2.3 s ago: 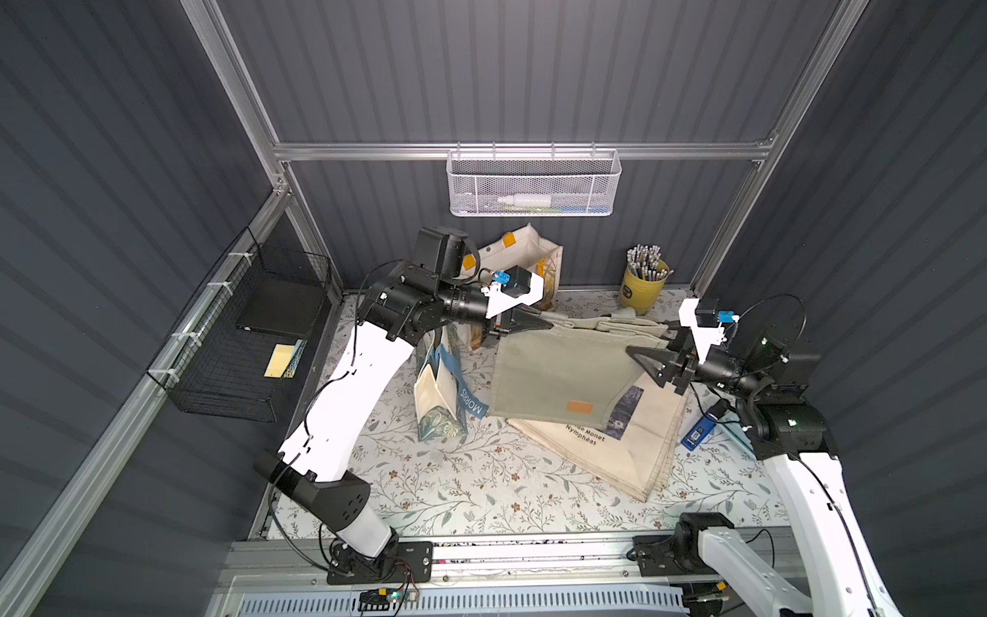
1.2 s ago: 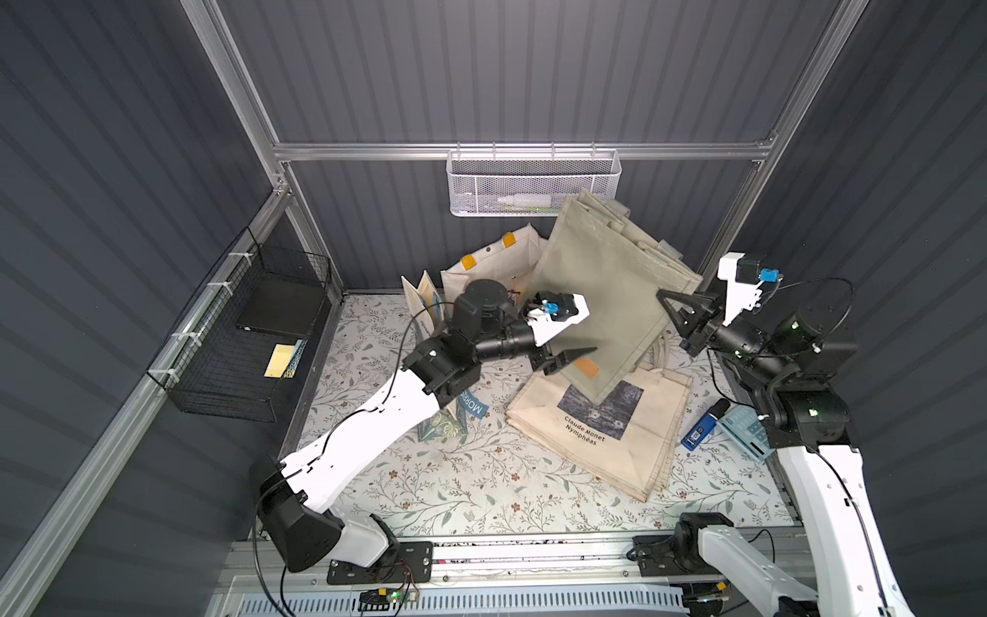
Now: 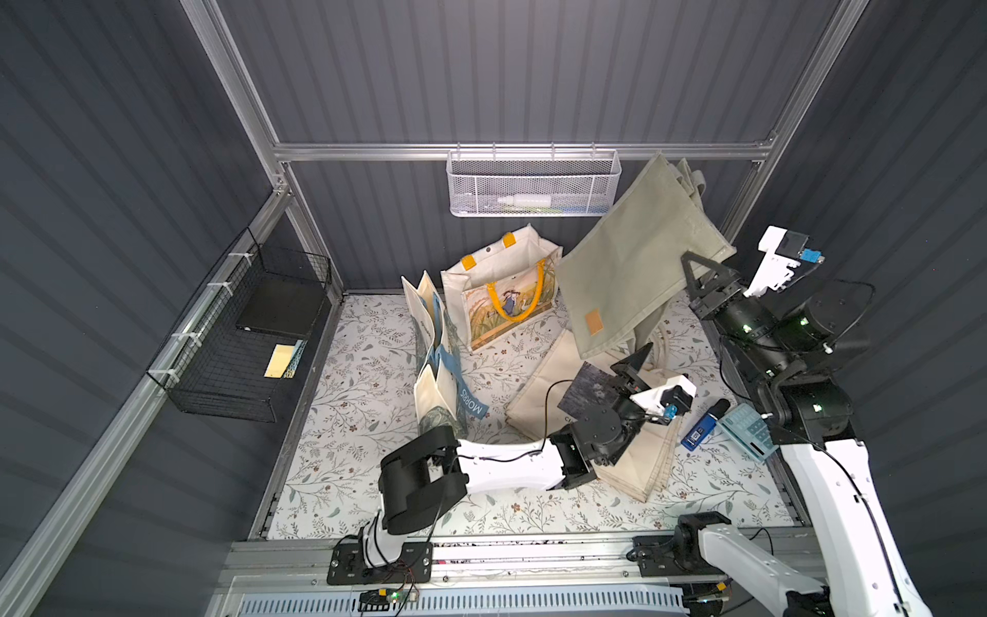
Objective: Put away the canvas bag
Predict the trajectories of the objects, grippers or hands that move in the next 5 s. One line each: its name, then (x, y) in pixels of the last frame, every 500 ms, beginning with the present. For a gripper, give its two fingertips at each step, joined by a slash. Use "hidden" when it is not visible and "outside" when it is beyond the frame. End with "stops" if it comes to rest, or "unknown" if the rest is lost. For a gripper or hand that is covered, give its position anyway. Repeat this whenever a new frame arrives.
olive green canvas bag: (640, 256) (646, 250) (651, 244) (657, 238) (659, 237) (652, 242) (651, 242) (659, 246) (659, 289) (652, 268) (646, 247)
robot's left gripper: (650, 342)/(682, 372) (636, 330)/(672, 353) (632, 304)/(674, 325) (604, 301)/(629, 313) (603, 309)/(606, 311) (586, 300)/(605, 312) (596, 305)/(599, 308) (585, 301)/(588, 305) (586, 327)/(589, 331) (569, 316)/(571, 320) (562, 305)/(566, 308)
robot's right gripper: (686, 254)/(688, 254) (698, 250)/(700, 251) (690, 247)/(692, 248) (701, 237)/(703, 238) (694, 235)/(696, 236) (685, 234)/(686, 236) (678, 234)/(680, 236) (679, 231)/(684, 232) (674, 244)/(694, 244) (673, 253)/(692, 255) (704, 244)/(721, 253)

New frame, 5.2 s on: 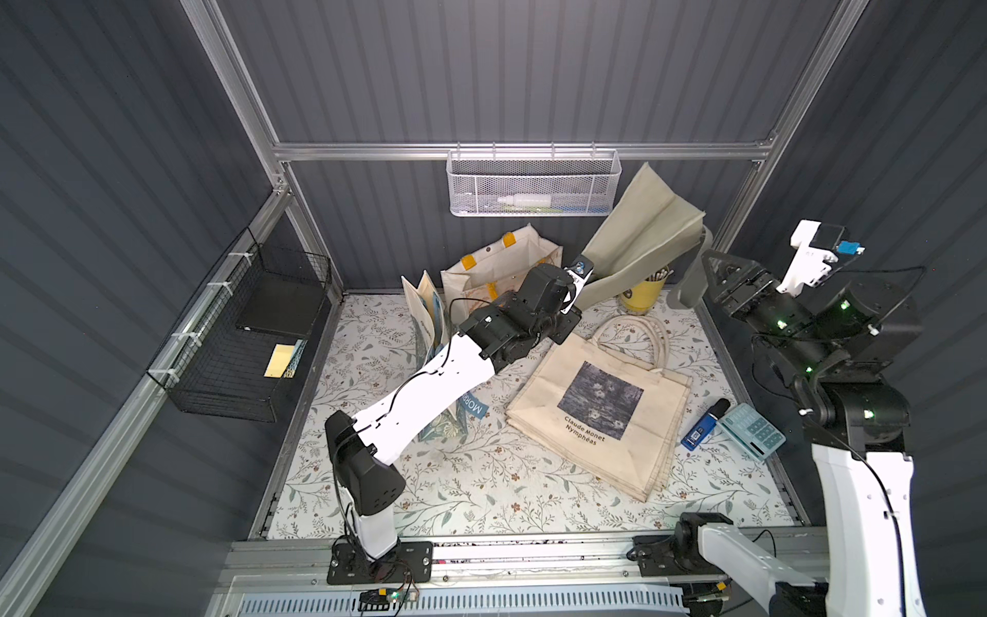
olive green canvas bag: (643, 239) (699, 259) (689, 271) (680, 281) (677, 276) (674, 271) (674, 264) (674, 260) (669, 266) (659, 281) (630, 326)
robot's left gripper: (563, 301)/(567, 303) (599, 317)/(602, 320) (611, 321)/(614, 325) (613, 323)/(614, 327) (611, 317)/(625, 348) (508, 283)/(552, 299) (521, 340)/(555, 356) (531, 322)/(541, 304) (553, 313)/(559, 295) (544, 299)/(567, 292) (526, 305)/(557, 306)
robot's right gripper: (706, 253)/(722, 262) (663, 279)/(670, 292) (680, 271)/(683, 283) (683, 278)/(685, 294) (681, 295)/(682, 296) (678, 288)/(678, 289) (684, 272)/(684, 272) (689, 268)/(689, 269) (686, 275)/(686, 275) (677, 287)/(677, 287) (655, 318)/(655, 318)

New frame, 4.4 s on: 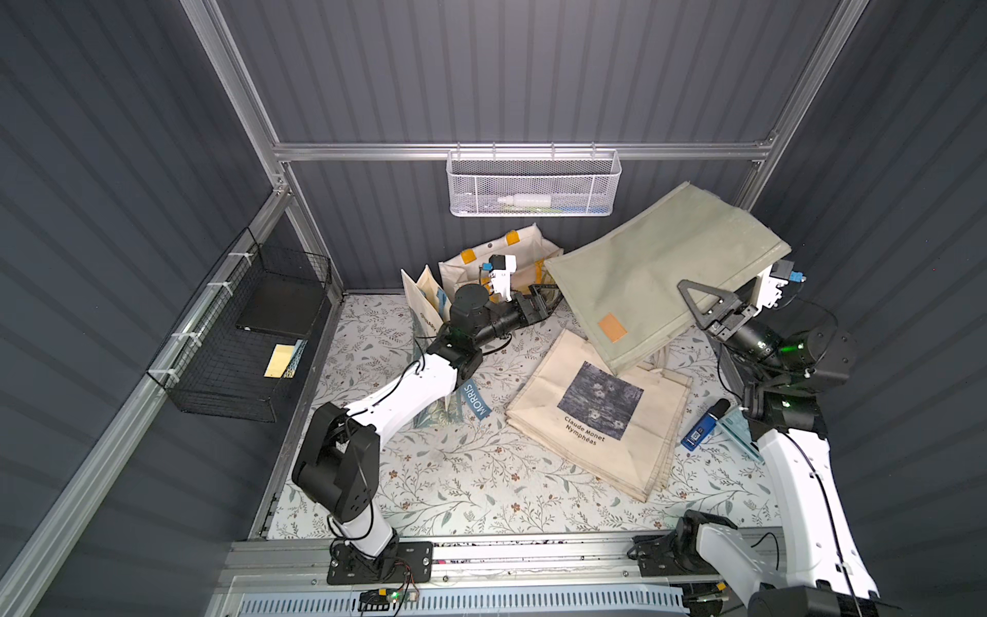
olive green canvas bag: (665, 271) (636, 317) (608, 362) (589, 369) (587, 379) (586, 388) (586, 389) (581, 399) (577, 407) stops
cream tote with dark print: (601, 410) (601, 410) (601, 410) (592, 412) (584, 414) stops
robot's left gripper: (547, 297)/(567, 288) (529, 307)/(559, 306) (521, 291)/(555, 298) (520, 288)/(554, 295) (533, 285)/(568, 293) (544, 325)/(579, 335) (538, 329)/(573, 339) (537, 330)/(572, 339) (532, 321)/(568, 329) (464, 298)/(510, 306) (414, 306)/(456, 313)
robot's right gripper: (681, 283)/(680, 283) (658, 314)/(658, 314) (628, 357)/(628, 357) (612, 364)/(612, 365) (612, 376)/(612, 377) (610, 395)/(613, 398) (622, 390)/(631, 396) (617, 401)/(618, 402) (617, 411)/(623, 416) (639, 358)/(654, 367) (624, 356)/(642, 364)

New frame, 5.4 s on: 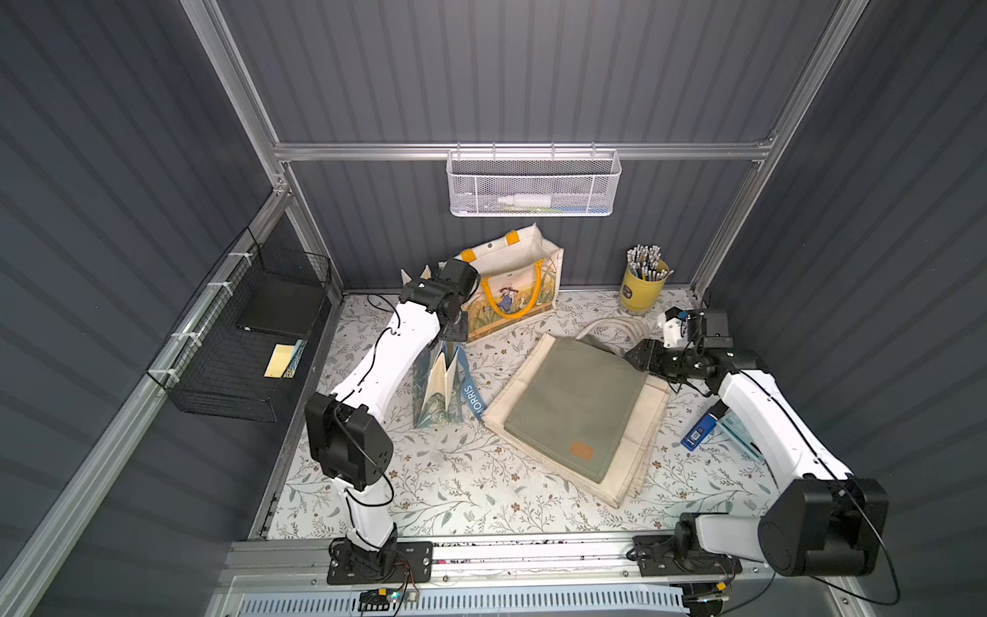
blue and cream Morris bag: (438, 350) (438, 350) (439, 349) (440, 349) (458, 353) (466, 339) (510, 375) (558, 384) (554, 361) (568, 391) (567, 382)
white bag with yellow handles: (503, 282) (503, 282) (503, 282) (503, 282) (531, 290) (531, 290) (534, 290) (544, 295) (529, 293) stops
robot's left gripper: (410, 327)/(451, 331) (418, 317)/(460, 318) (440, 332)/(454, 334) (439, 333)/(441, 333) (453, 327)/(455, 328) (455, 335)/(457, 336) (524, 377)/(525, 379) (549, 390)/(550, 393) (538, 381)/(538, 383) (543, 405)/(542, 407) (534, 408)/(533, 410)
robot's right gripper: (626, 356)/(645, 364) (624, 353)/(643, 360) (622, 354)/(640, 361) (601, 347)/(619, 350) (586, 332)/(599, 324) (572, 308)/(591, 290) (585, 329)/(601, 292) (615, 329)/(635, 302) (631, 368)/(661, 328) (624, 384)/(649, 344) (626, 373)/(653, 338)

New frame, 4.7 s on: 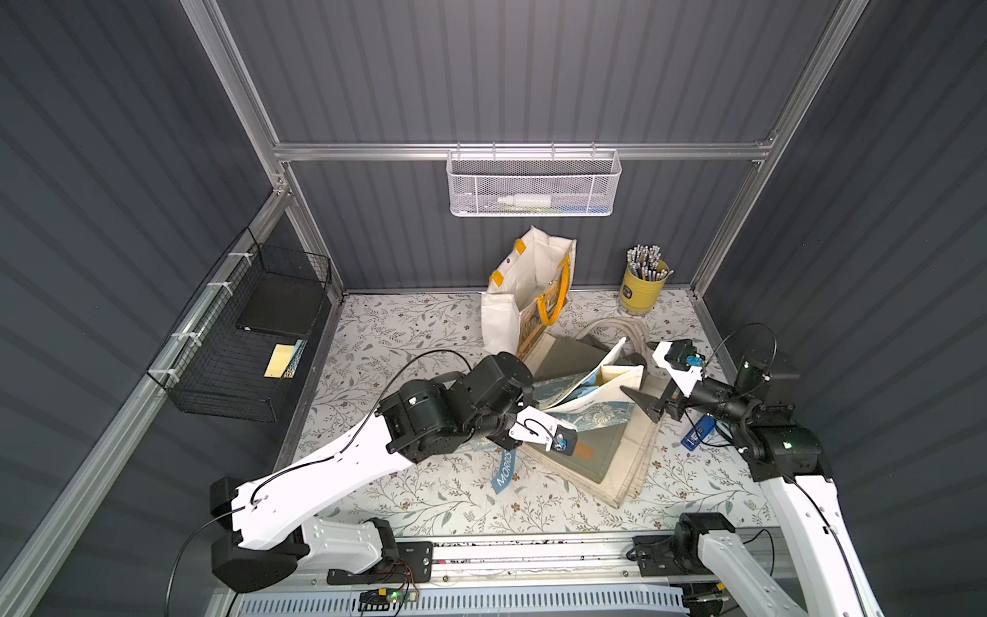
blue and cream Morris bag: (571, 393) (565, 375) (564, 355) (574, 347) (583, 354) (590, 353) (593, 347) (595, 340) (600, 336) (604, 336) (608, 336)
robot's left gripper: (537, 405)/(536, 407) (535, 399)/(534, 401) (557, 377)/(556, 379) (569, 375)/(568, 376) (579, 382)/(578, 384) (592, 380)/(591, 381) (597, 375)/(594, 378) (591, 347)/(592, 374) (544, 362)/(559, 399) (531, 390)/(543, 431) (553, 392)/(571, 432)
robot's right gripper: (623, 386)/(648, 345) (641, 335)/(666, 322) (681, 313)/(699, 341) (679, 329)/(682, 369) (670, 329)/(667, 369) (658, 340)/(657, 369) (658, 355)/(658, 359) (660, 341)/(660, 345) (667, 326)/(667, 329) (670, 319)/(669, 323) (671, 317)/(670, 320)

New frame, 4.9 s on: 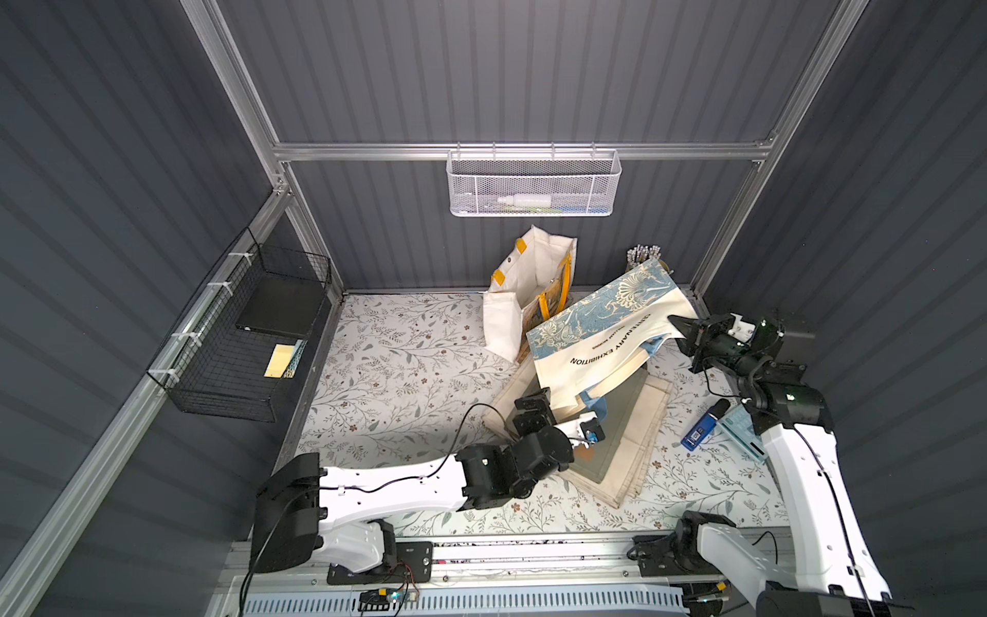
blue and cream Morris bag: (608, 336) (606, 333) (596, 332) (595, 346) (600, 365) (604, 361) (600, 367) (598, 387) (595, 394) (592, 391) (595, 385)
robot's left gripper: (548, 390)/(566, 431) (560, 384)/(576, 415) (549, 377)/(551, 380) (537, 381)/(539, 385) (543, 401)/(544, 405) (538, 388)/(541, 392) (529, 375)/(531, 379) (535, 373)/(537, 377) (540, 360)/(542, 365) (545, 365)/(547, 369) (556, 354)/(562, 378)
robot's right gripper: (671, 317)/(670, 321) (669, 315)/(668, 319) (665, 318)/(664, 322) (655, 341)/(654, 345) (653, 340)/(653, 350) (654, 322)/(661, 341) (658, 330)/(690, 316) (649, 355)/(681, 313) (620, 395)/(637, 350) (607, 385)/(617, 358) (609, 368)/(610, 366)

